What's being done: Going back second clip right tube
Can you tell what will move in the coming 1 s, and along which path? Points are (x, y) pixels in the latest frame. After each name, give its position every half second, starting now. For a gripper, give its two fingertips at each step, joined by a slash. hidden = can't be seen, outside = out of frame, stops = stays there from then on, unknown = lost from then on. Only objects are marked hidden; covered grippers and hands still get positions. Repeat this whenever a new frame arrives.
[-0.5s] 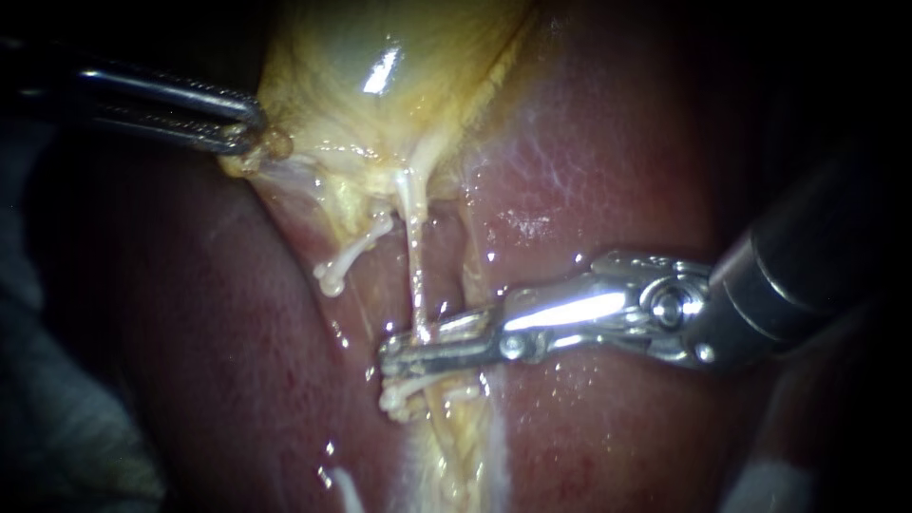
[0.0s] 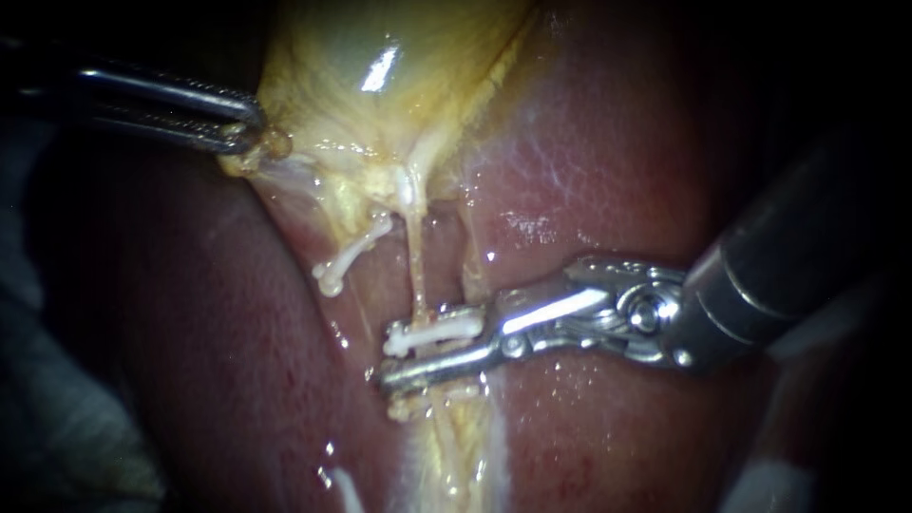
right gripper: (390, 329)/(378, 379) (427, 300)/(421, 365) (491, 265)/(489, 349)

